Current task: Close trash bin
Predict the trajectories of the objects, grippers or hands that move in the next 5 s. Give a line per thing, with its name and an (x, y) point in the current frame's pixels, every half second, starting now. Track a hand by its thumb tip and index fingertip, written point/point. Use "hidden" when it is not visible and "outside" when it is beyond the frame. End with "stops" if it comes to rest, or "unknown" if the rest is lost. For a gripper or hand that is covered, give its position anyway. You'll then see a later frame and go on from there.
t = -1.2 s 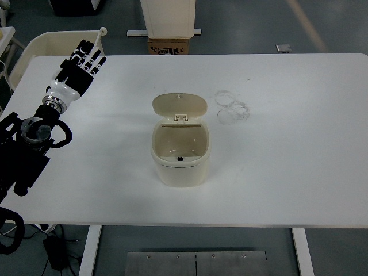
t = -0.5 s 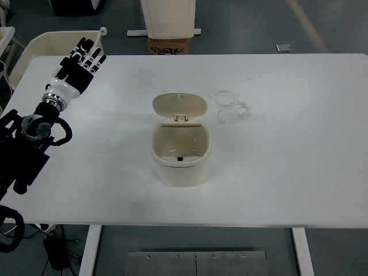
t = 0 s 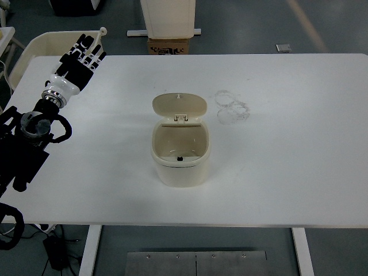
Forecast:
small cream trash bin with lid: (181, 142) (181, 142) (181, 142) (181, 142) (181, 142) (181, 142) (181, 142) (181, 146) (181, 151) stops
black and white robot hand: (75, 53)/(83, 34) (66, 29)/(76, 13) (71, 11)/(85, 1) (103, 21)/(119, 1) (141, 46)/(159, 3) (140, 98)/(176, 52) (148, 125)/(190, 80) (151, 143)/(194, 100) (149, 169)/(195, 128) (147, 178)/(192, 138) (147, 184)/(191, 145)

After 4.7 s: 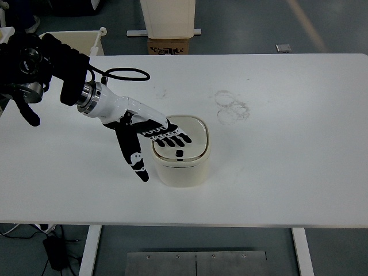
black and white robot hand: (147, 181)/(191, 142) (147, 186)/(191, 147) (148, 187)/(192, 148) (149, 189)/(194, 150) (149, 194)/(196, 155) (148, 197)/(195, 158) (148, 191)/(195, 151) (160, 186)/(208, 145) (163, 193)/(211, 153) (164, 175)/(211, 135) (179, 28)/(194, 2)

